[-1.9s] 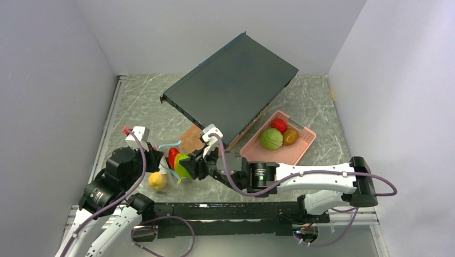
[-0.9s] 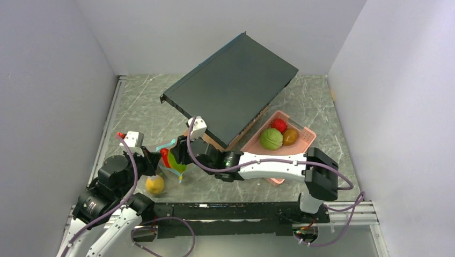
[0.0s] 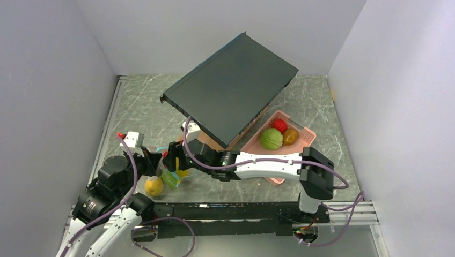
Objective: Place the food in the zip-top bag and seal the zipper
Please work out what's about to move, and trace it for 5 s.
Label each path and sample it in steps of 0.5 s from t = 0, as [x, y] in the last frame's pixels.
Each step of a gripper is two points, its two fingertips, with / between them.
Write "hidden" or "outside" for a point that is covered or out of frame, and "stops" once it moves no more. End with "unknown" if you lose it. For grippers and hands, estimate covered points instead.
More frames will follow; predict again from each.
clear zip-top bag with blue zipper: [164, 173] [162, 172] [162, 172] [161, 171] [164, 165] [166, 160] stops
green star fruit: [169, 179] [167, 184] [167, 184] [166, 183] [172, 179] [176, 176] [177, 175] stops
yellow lemon: [154, 186] [151, 185] [151, 185] [151, 183] [159, 175] [166, 170] [168, 174] [171, 178] [173, 182] stops
robot's left gripper: [161, 154]/[161, 154] [160, 153]/[160, 153] [161, 153]/[161, 153] [159, 153]/[159, 153] [149, 153]/[149, 153] stops
robot's right gripper: [163, 161]/[176, 157] [187, 170]/[200, 164] [193, 168]/[205, 162] [189, 166]/[189, 165] [177, 150]/[177, 150] [178, 150]/[178, 150] [176, 154]/[183, 150] [194, 146]/[206, 136] [263, 140]/[280, 138] [282, 137]/[298, 143] [286, 133]/[299, 141]

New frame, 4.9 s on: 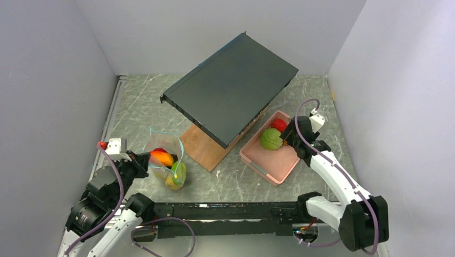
brown potato: [290, 136] [289, 138] [291, 134] [291, 130] [254, 149] [225, 181] [177, 163] [172, 160] stops
robot's right gripper: [286, 133]/[298, 142] [287, 134]/[299, 143] [287, 135]/[297, 141] [287, 126]/[297, 131] [250, 147]/[259, 148] [222, 184]/[231, 179] [174, 172]/[185, 162] [160, 149]/[173, 140] [161, 158]/[177, 147] [168, 150]/[184, 138] [189, 176]/[200, 157]

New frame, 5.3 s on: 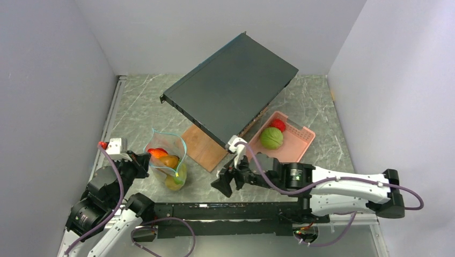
robot's right gripper: [212, 183]/[224, 166] [252, 151]/[273, 150] [266, 143]/[286, 148] [278, 131]/[293, 143] [280, 124]/[292, 139] [277, 124]/[288, 139] [276, 122]/[285, 134] [282, 123]/[284, 126] [289, 130]/[297, 140] [284, 122]/[294, 134] [279, 119]/[287, 131]

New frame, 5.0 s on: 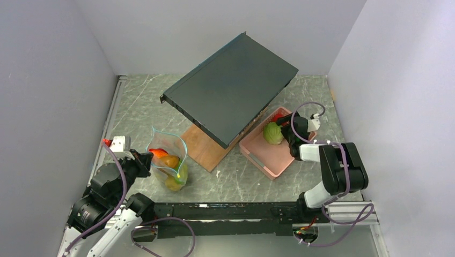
red tomato: [279, 119] [277, 118] [274, 120] [270, 122] [269, 122] [269, 123] [269, 122] [273, 122] [259, 146] [237, 180] [203, 205]
green cabbage: [274, 133] [274, 132] [268, 140] [263, 148] [257, 152] [253, 153] [256, 153] stops
robot's right gripper: [279, 118]/[287, 130] [282, 118]/[284, 121] [281, 121]/[282, 124] [270, 133]/[277, 137] [271, 125]/[282, 134] [267, 119]/[278, 129] [267, 117]/[275, 125] [269, 118]/[278, 125] [263, 143]/[273, 145] [237, 181]/[244, 175] [195, 219]/[202, 202]

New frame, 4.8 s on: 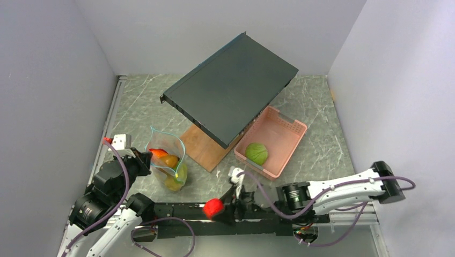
clear zip-top bag with blue zipper: [168, 159] [168, 159] [169, 159] [169, 160] [169, 160] [169, 160] [169, 159] [172, 159] [180, 161] [192, 167] [194, 170]
green star fruit: [181, 173] [181, 173] hidden [181, 173] hidden [182, 173] [182, 173] [185, 171] [195, 170] [207, 172] [209, 173]
yellow lemon: [173, 182] [173, 182] [173, 182] [173, 182] [173, 182] [173, 182] [174, 182] [179, 183] [194, 184] [210, 184] [212, 184]
red-orange mango: [161, 155] [161, 155] [161, 155] hidden [161, 155] [161, 155] [161, 155] [163, 158] [171, 167] [180, 172] [181, 173]
brown potato: [169, 162] [169, 162] [169, 162] hidden hidden [168, 164] [168, 164] [170, 167] [180, 170] [194, 177] [196, 178]
red tomato: [214, 209] [179, 197] [173, 154] [165, 142] [171, 149] [171, 149] [172, 149] [177, 151] [181, 153] [191, 158] hidden
robot's left gripper: [151, 152]/[151, 152] [151, 152]/[151, 152] [151, 152]/[151, 152] [151, 152]/[151, 152] [151, 152]/[151, 152] [152, 152]/[152, 152] [152, 152]/[152, 152] [149, 152]/[155, 152] [158, 143]/[175, 151] [195, 138]/[202, 159] [212, 148]/[213, 163]
robot's right gripper: [212, 215]/[218, 200] [176, 207]/[185, 189] [169, 156]/[184, 144] [156, 149]/[175, 136] [170, 176]/[187, 158] [181, 191]/[192, 173] [174, 180]/[184, 167] [178, 168]/[178, 168] [199, 153]/[199, 153] [206, 165]/[206, 165] [207, 166]/[207, 166]

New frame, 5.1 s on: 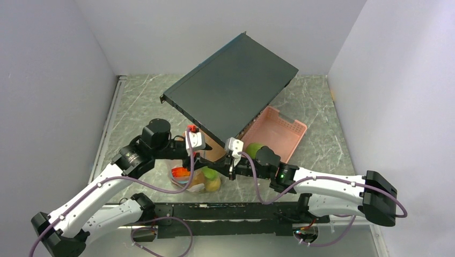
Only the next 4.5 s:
clear zip-top bag with blue zipper: [194, 170] [194, 171] [194, 171] [194, 171] [195, 172] [195, 173] [197, 173] [200, 174] [203, 174] [199, 173]
green star fruit: [209, 173] [210, 173] [210, 172] [210, 172] [211, 172] [211, 172] [213, 171] [216, 169] stops
yellow lemon: [212, 184] [213, 184] [213, 184] [213, 184] [213, 184] [214, 184] [216, 184] [220, 182] [222, 181] [218, 182]
red-orange mango: [181, 173] [181, 173] [181, 173] [182, 173] [182, 174] [182, 174] [183, 176] [186, 179] [187, 181] [184, 180]
brown potato: [196, 178] [196, 178] [196, 178] [196, 178] [197, 178] [197, 178] [199, 177] [204, 175] stops
robot's left gripper: [211, 149]/[213, 163] [211, 155]/[212, 164] [212, 161]/[212, 163] [210, 160]/[210, 160] [205, 162]/[205, 162] [204, 161]/[204, 161] [203, 161]/[203, 161] [198, 157]/[198, 157] [184, 158]/[184, 158] [168, 156]/[168, 156]
robot's right gripper: [208, 166]/[208, 166] [208, 166]/[208, 166] [208, 166]/[208, 166] [210, 163]/[210, 163] [212, 167]/[213, 166] [208, 171]/[210, 166] [206, 162]/[206, 162] [216, 156]/[216, 156] [225, 157]/[225, 157] [225, 157]/[225, 157]

